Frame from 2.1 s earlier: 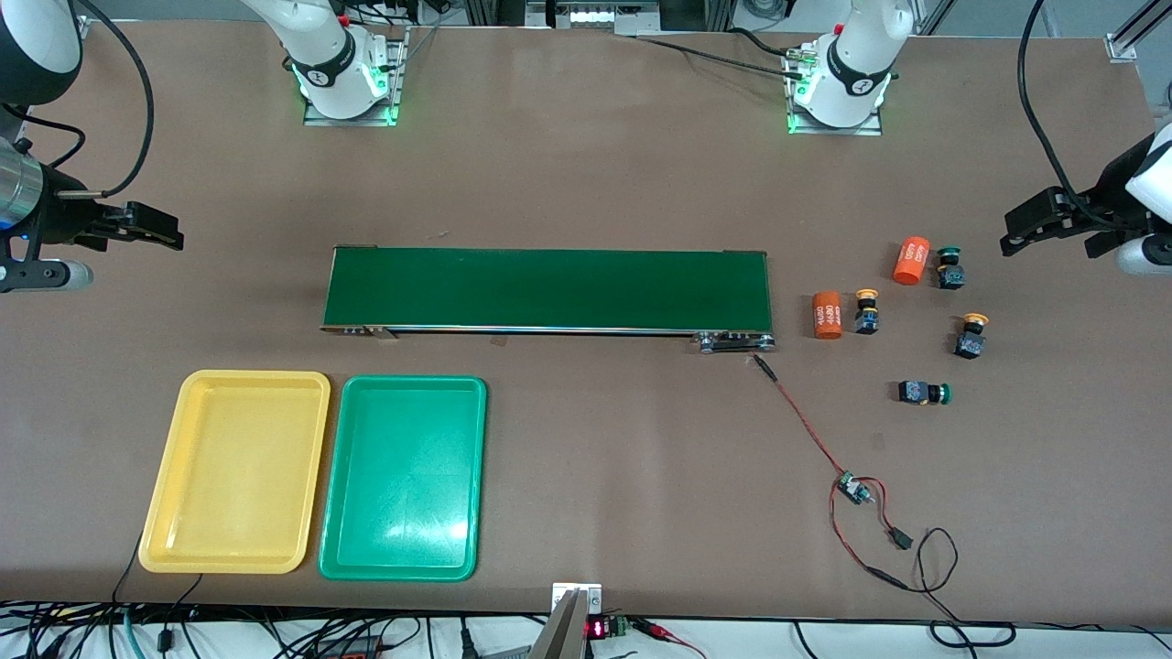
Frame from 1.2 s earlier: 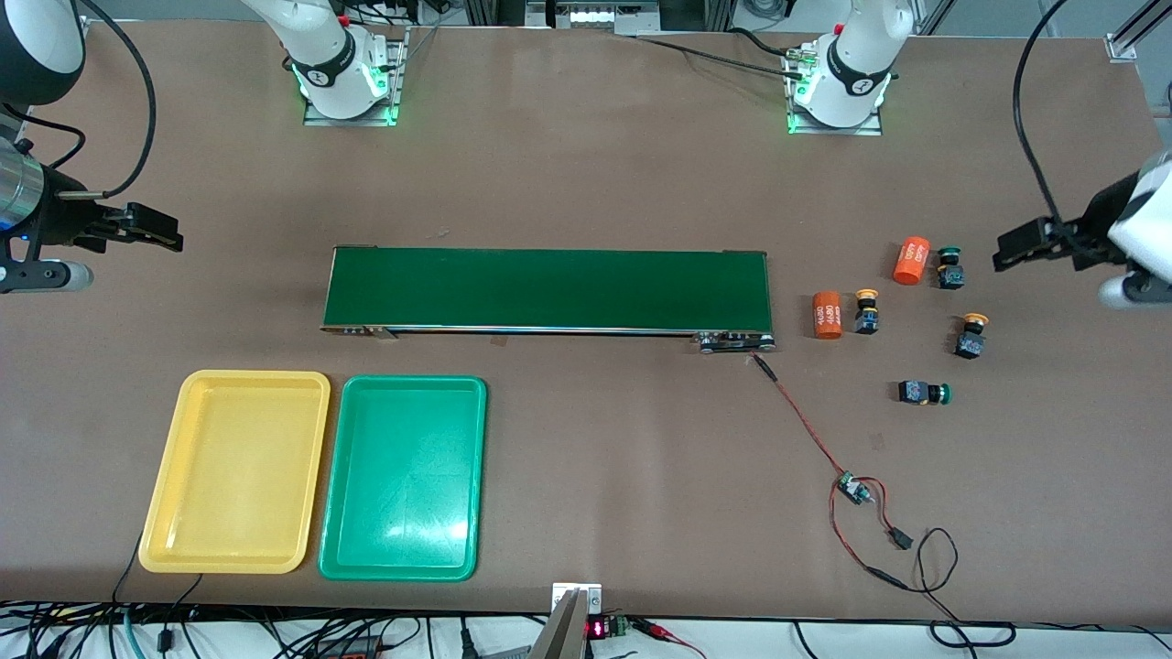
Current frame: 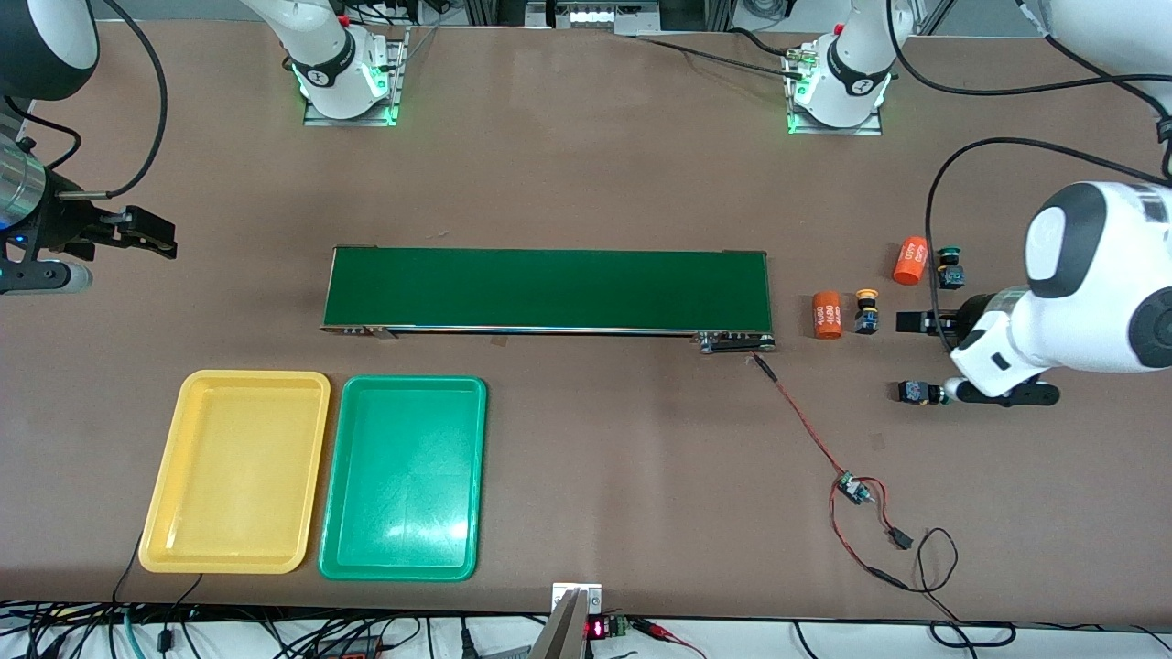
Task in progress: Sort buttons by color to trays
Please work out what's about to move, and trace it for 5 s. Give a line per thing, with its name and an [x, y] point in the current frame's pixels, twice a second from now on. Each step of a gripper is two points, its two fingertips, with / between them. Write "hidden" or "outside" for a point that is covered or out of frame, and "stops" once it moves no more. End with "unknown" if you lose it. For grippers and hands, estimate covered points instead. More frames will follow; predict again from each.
orange cylinder: [828, 315] [828, 315] [828, 315] [828, 315] [828, 315] [828, 315] [833, 310] hidden hidden [737, 279] [727, 284]
robot's left gripper: [901, 322]/[960, 324] [856, 327]/[908, 331] [821, 316]/[869, 322] [810, 313]/[856, 318] [799, 314]/[844, 319] [811, 316]/[836, 318] [823, 314]/[847, 317] [785, 270]/[808, 285] [740, 249]/[754, 272] [735, 269]/[740, 294] [731, 274]/[733, 299]

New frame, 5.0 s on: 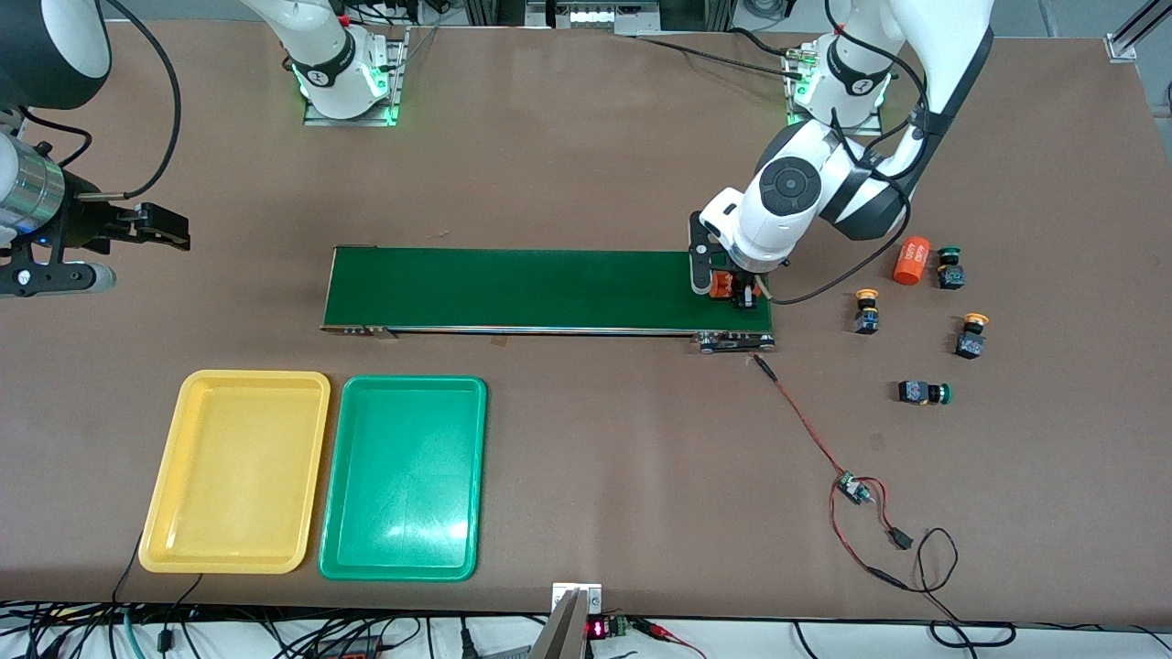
orange cylinder: [727, 284] [725, 287] [717, 286] [707, 286] [696, 285] [686, 284] [675, 284] [663, 284] [652, 284] [642, 284] [631, 284]
robot's left gripper: [731, 274]/[733, 299] [730, 271]/[733, 302] [738, 263]/[745, 311] [845, 300]/[872, 347] [860, 310]/[904, 340] [856, 315]/[903, 331] [851, 315]/[894, 330] [853, 318]/[877, 325] [855, 322]/[872, 327] [805, 321]/[823, 326] [735, 295]/[752, 299]

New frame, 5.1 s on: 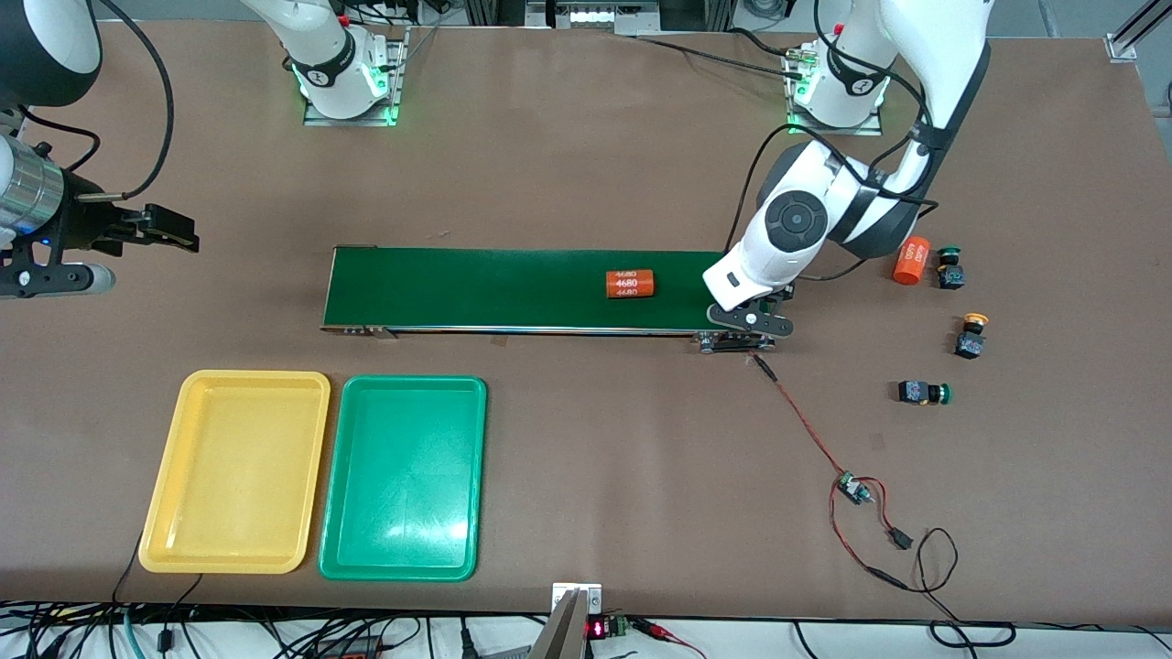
orange cylinder: [630, 284] [619, 284] [608, 284] [597, 284] [585, 283] [574, 282] [563, 282] [551, 282] [541, 282] [531, 282] [521, 282]
yellow-capped push button: hidden hidden hidden [709, 282] [697, 282] [685, 282] [675, 281] [663, 280] [653, 280] [643, 280] [632, 280]
robot's left gripper: [731, 294]/[749, 298] [718, 292]/[739, 296] [741, 323]/[792, 331] [867, 351]/[917, 361] [887, 344]/[923, 383] [910, 367]/[922, 415] [916, 364]/[927, 411] [911, 367]/[919, 406] [911, 376]/[916, 398] [876, 333]/[886, 355] [798, 302]/[815, 317]
robot's right gripper: [124, 249]/[193, 246] [124, 249]/[193, 246] [124, 249]/[193, 246] [124, 249]/[194, 246] [124, 249]/[194, 246] [124, 249]/[194, 246] [126, 249]/[195, 246] [122, 238]/[191, 236] [108, 210]/[174, 211] [161, 230]/[222, 228] [228, 235]/[287, 236]

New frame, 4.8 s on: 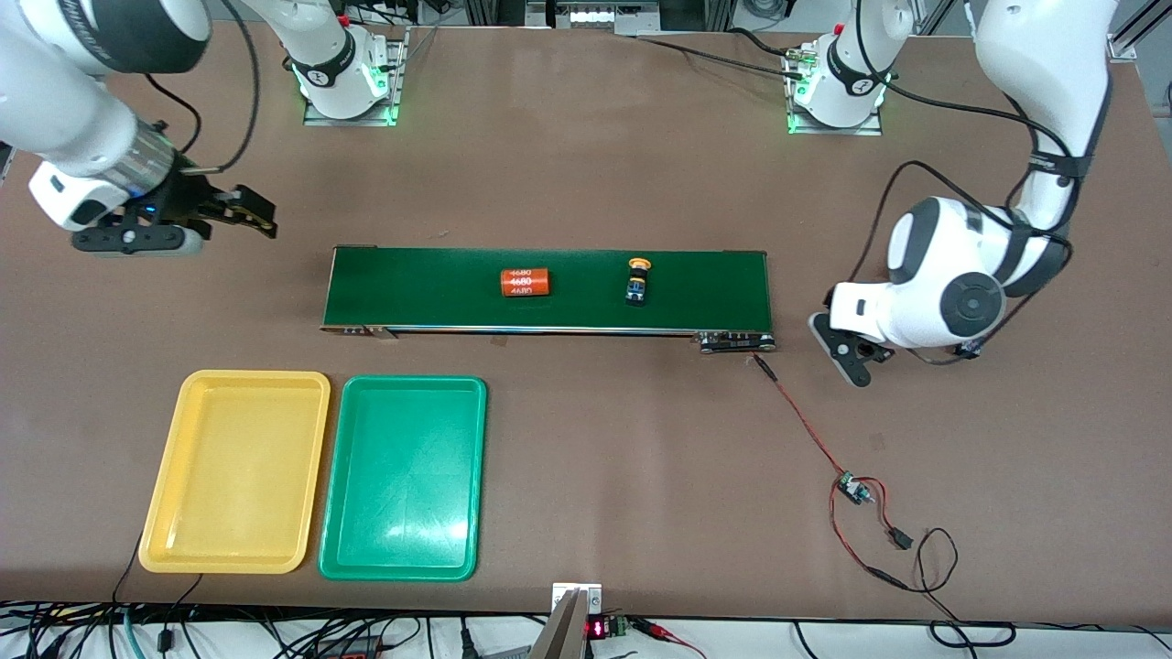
orange cylinder: [526, 282] [515, 282] [503, 282] [493, 282] [483, 282] [472, 282] [461, 282] [449, 282] [438, 282] [427, 282] [417, 280]
yellow-capped push button: [637, 280] [627, 280] [617, 280] [605, 280] [595, 280] [584, 280] [573, 280] [562, 280] [551, 280] [542, 279] [538, 277]
green-capped push button: hidden hidden hidden hidden hidden [715, 287] [705, 287] [694, 287] [683, 287] [672, 287] [661, 287]
robot's left gripper: [828, 317]/[842, 335] [763, 284]/[782, 296] [736, 290]/[755, 301] [716, 287]/[737, 295] [712, 289]/[739, 300] [754, 295]/[799, 318] [859, 290]/[903, 310] [876, 265]/[920, 283] [914, 263]/[957, 283] [889, 251]/[929, 273] [898, 252]/[936, 277]
robot's right gripper: [211, 234]/[271, 233] [248, 237]/[306, 238] [330, 237]/[388, 241] [390, 263]/[445, 269] [433, 266]/[486, 271] [455, 264]/[506, 271] [464, 268]/[515, 273] [483, 274]/[533, 277] [491, 284]/[540, 289] stops

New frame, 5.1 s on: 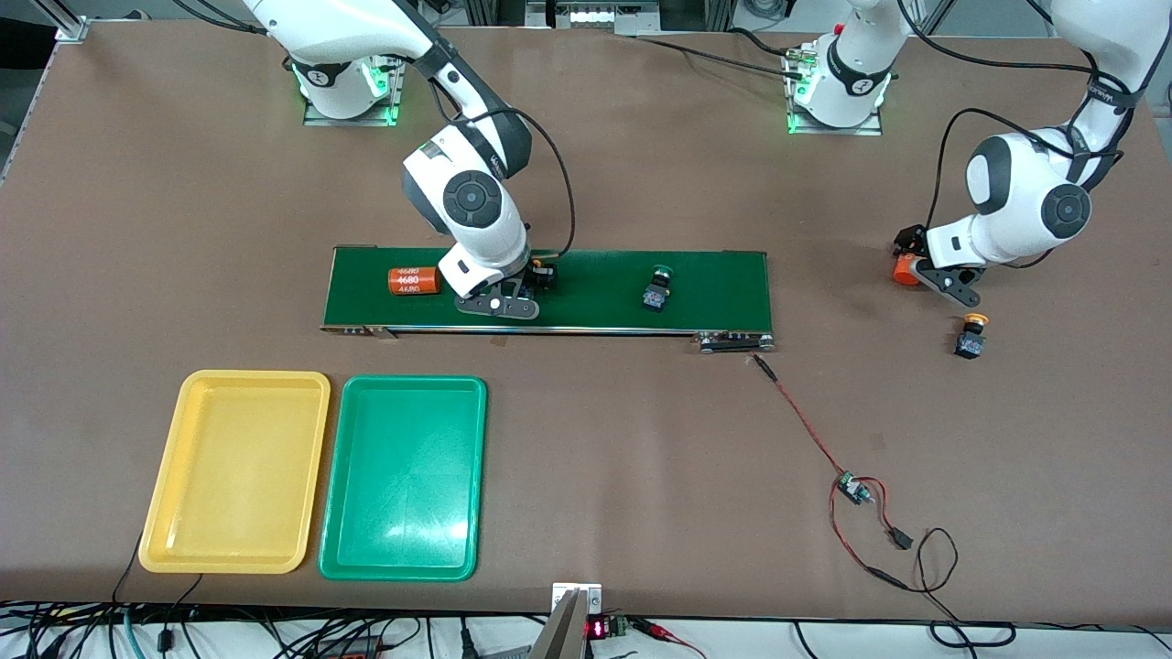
orange cylinder: [414, 280] [402, 280] [390, 280] [379, 279] [369, 279] [359, 278] [349, 278] [336, 278] [323, 286] [308, 300] [294, 314]
yellow-capped push button: [537, 276] [523, 285] [497, 295] [404, 320] [312, 344] [220, 368] [208, 380] [215, 393] [220, 400] [225, 406] [229, 411]
green-capped push button: [657, 287] [645, 287] [633, 287] [623, 287] [613, 286] [602, 286] [590, 286] [579, 286] [569, 286] [559, 286] [548, 286]
orange cylinder: [910, 260] [908, 263] [885, 278] [830, 278] [776, 277] [721, 276] [718, 275] [706, 282] [695, 283] [685, 283] [675, 282]
robot's left gripper: [898, 253]/[934, 277] [901, 257]/[920, 270] [875, 271]/[893, 290] [793, 274]/[803, 298] [745, 264]/[750, 288] [719, 267]/[722, 291] [713, 265]/[716, 290] [711, 258]/[717, 304] [780, 280]/[798, 326] [889, 306]/[924, 347] [936, 296]/[979, 330]
robot's right gripper: [500, 284]/[541, 289] [508, 297]/[525, 300] [471, 308]/[489, 310] [322, 338]/[342, 337] [220, 357]/[241, 355] [210, 386]/[230, 385] [198, 396]/[217, 394] [208, 407]/[227, 405] [201, 410]/[234, 407] [199, 404]/[244, 399] [233, 362]/[281, 364]

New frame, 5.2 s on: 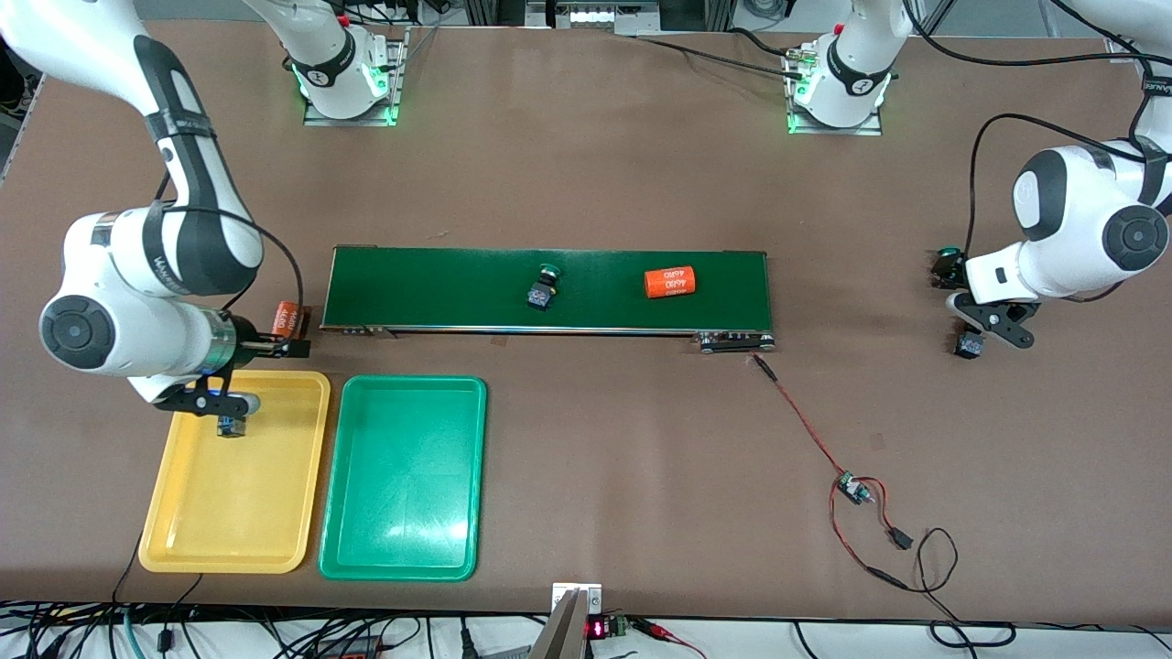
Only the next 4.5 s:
green-capped push button: [544, 286] [532, 286] [522, 286] [512, 286] [503, 286] [490, 286] [477, 286] [466, 285] [462, 282] [458, 280]
orange cylinder: [670, 282] [659, 282] [649, 282] [638, 282] [629, 282] [616, 282] [603, 282] [591, 280] [580, 280] [569, 280]
robot's left gripper: [936, 283]/[981, 310] [936, 269]/[982, 288] [947, 272]/[993, 283] [947, 271]/[992, 279] [938, 270]/[982, 275] [931, 272]/[970, 278] [936, 273]/[954, 276] [928, 301]/[950, 307] [849, 305]/[872, 310] [751, 281]/[773, 286]
robot's right gripper: [255, 343]/[304, 348] [302, 319]/[356, 326] [316, 305]/[370, 311] [344, 273]/[395, 281] [377, 255]/[428, 264] [389, 263]/[441, 269] [399, 268]/[450, 274] [410, 276]/[460, 281] [415, 280]/[465, 285] [417, 286]/[465, 292]

